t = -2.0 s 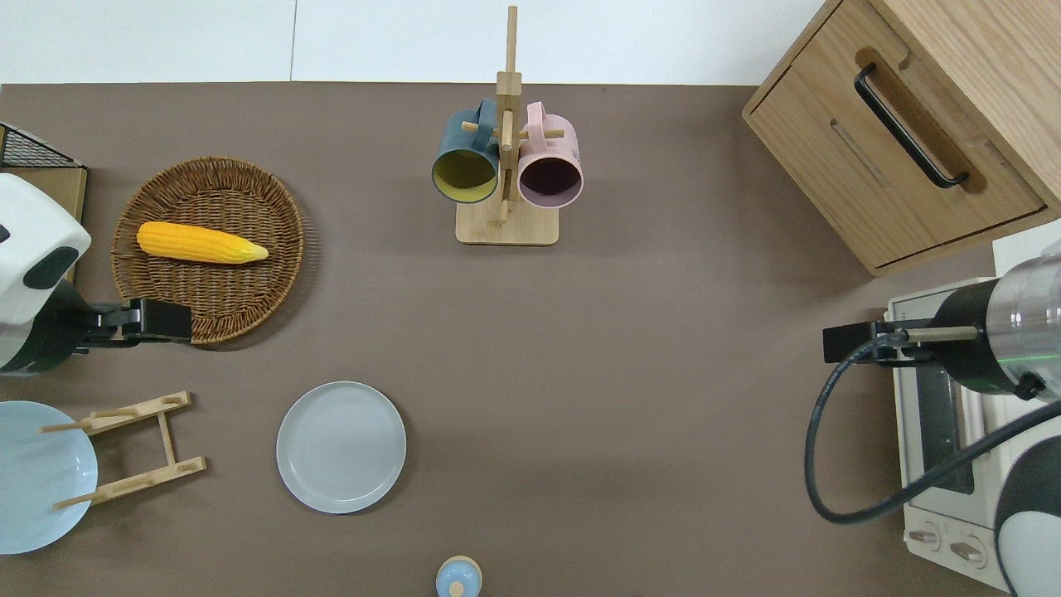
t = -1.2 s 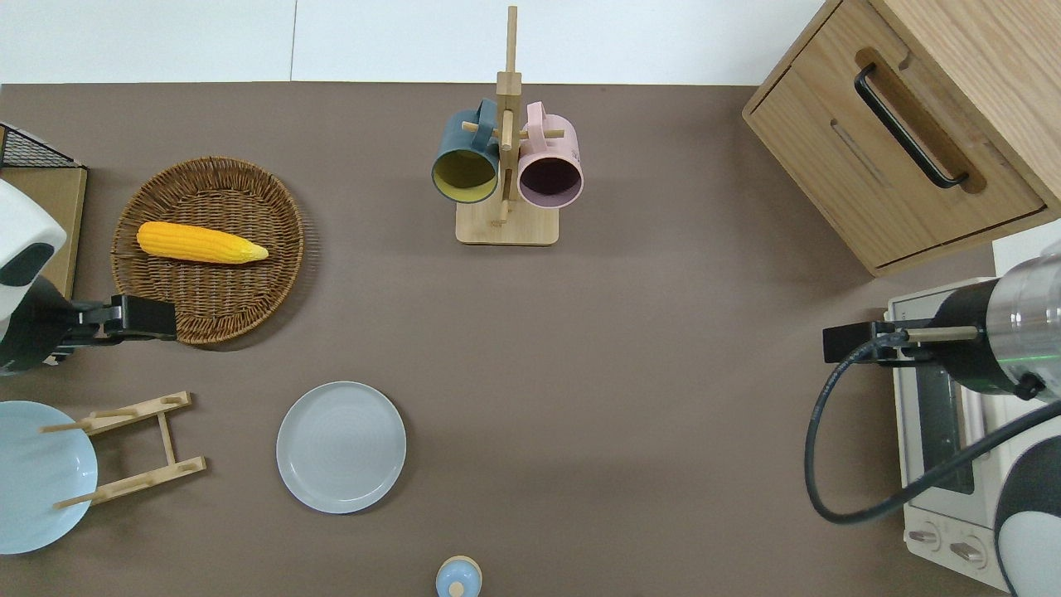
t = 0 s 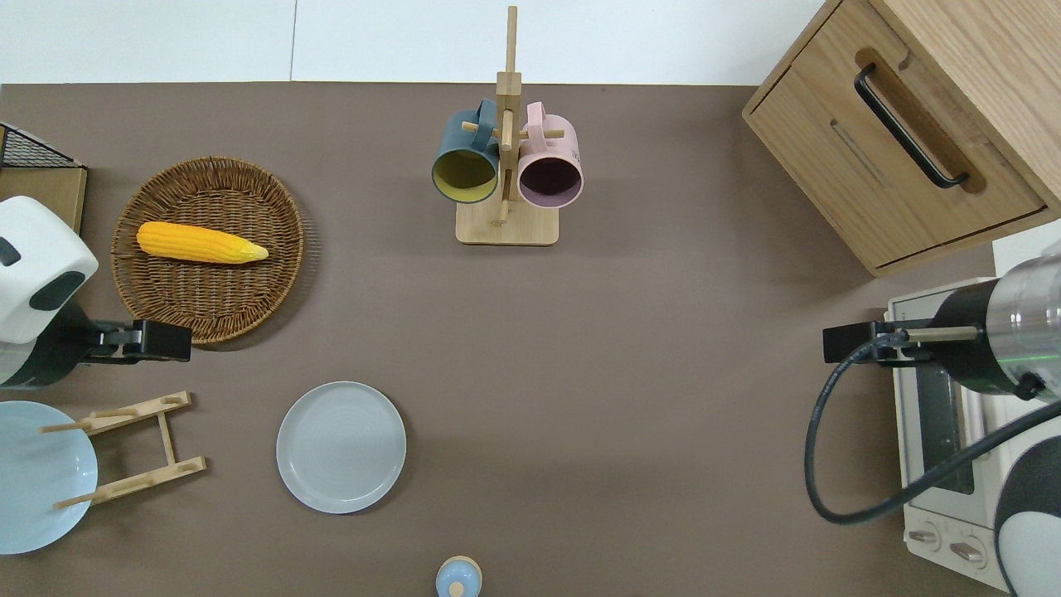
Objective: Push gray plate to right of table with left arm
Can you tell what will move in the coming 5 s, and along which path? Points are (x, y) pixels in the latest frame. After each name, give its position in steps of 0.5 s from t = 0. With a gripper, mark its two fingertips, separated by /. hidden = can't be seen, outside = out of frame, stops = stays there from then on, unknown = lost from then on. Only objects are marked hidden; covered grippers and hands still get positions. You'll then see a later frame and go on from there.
robot's left gripper: (185, 350)/(93, 355) (208, 367)/(126, 370) (234, 388)/(162, 390) (248, 403)/(183, 405) (261, 430)/(213, 434) (284, 454)/(240, 460) (289, 457)/(245, 462) (285, 460)/(264, 463) (282, 460)/(272, 461) (280, 460)/(279, 461) (290, 459)/(288, 460)

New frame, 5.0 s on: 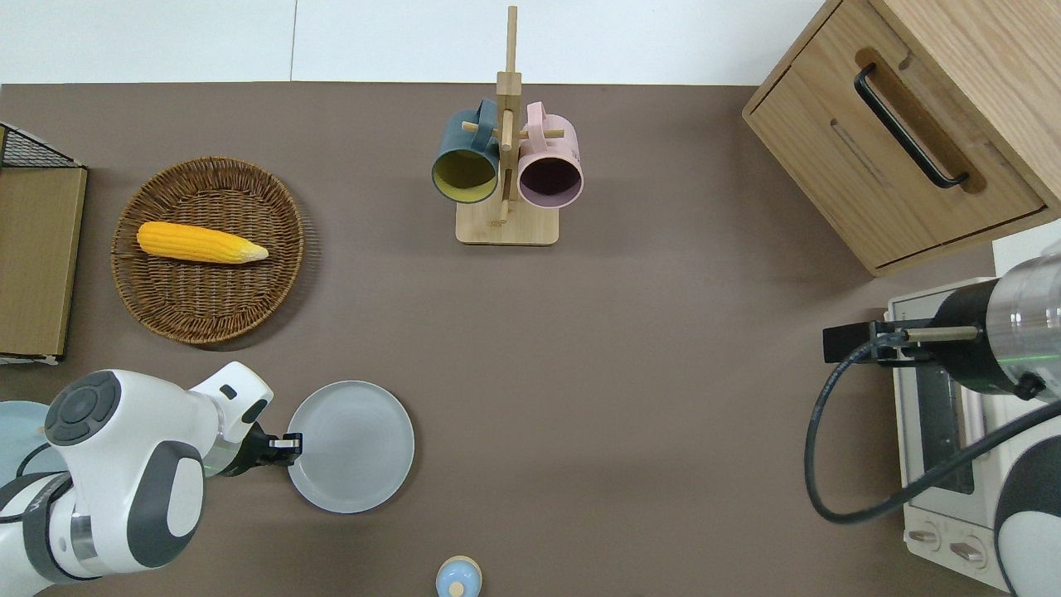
gray plate: (350, 446) (410, 449) (474, 460) (539, 471) (584, 475) (610, 464) (621, 458) stops
robot's left gripper: (290, 459)/(288, 460) (347, 466)/(345, 466) (422, 480)/(420, 480) (492, 495)/(490, 496) (525, 498)/(524, 499) (558, 491)/(557, 491) (568, 480)/(564, 482) (578, 461)/(546, 475) (551, 428)/(497, 454) (413, 370)/(350, 389) (333, 358)/(262, 373)

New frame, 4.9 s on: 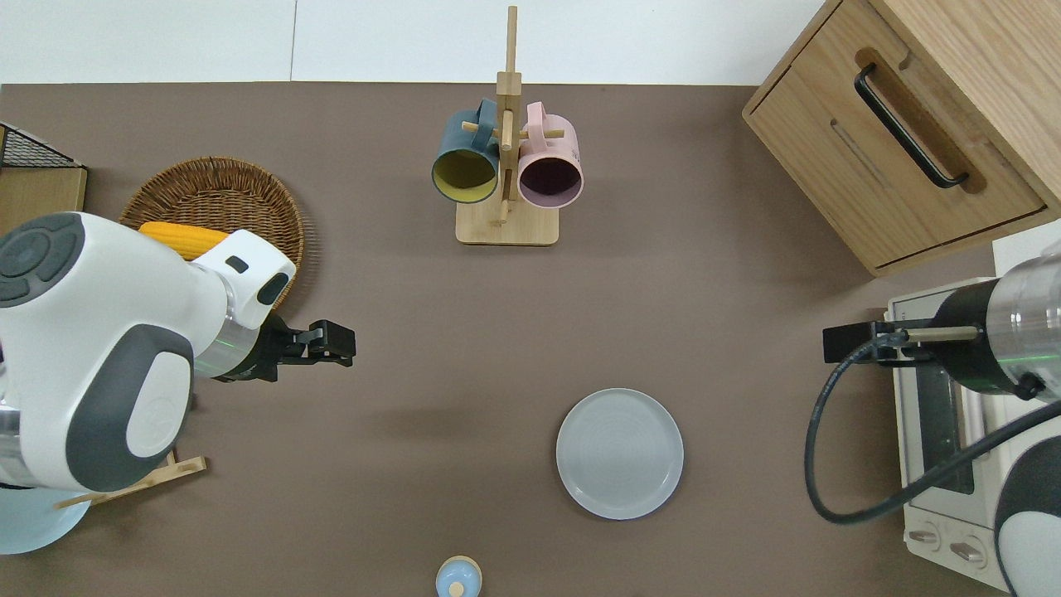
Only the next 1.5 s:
robot's left gripper: (349, 359)/(281, 374) (290, 352)/(207, 365) (220, 344)/(133, 351) (203, 339)/(113, 346)

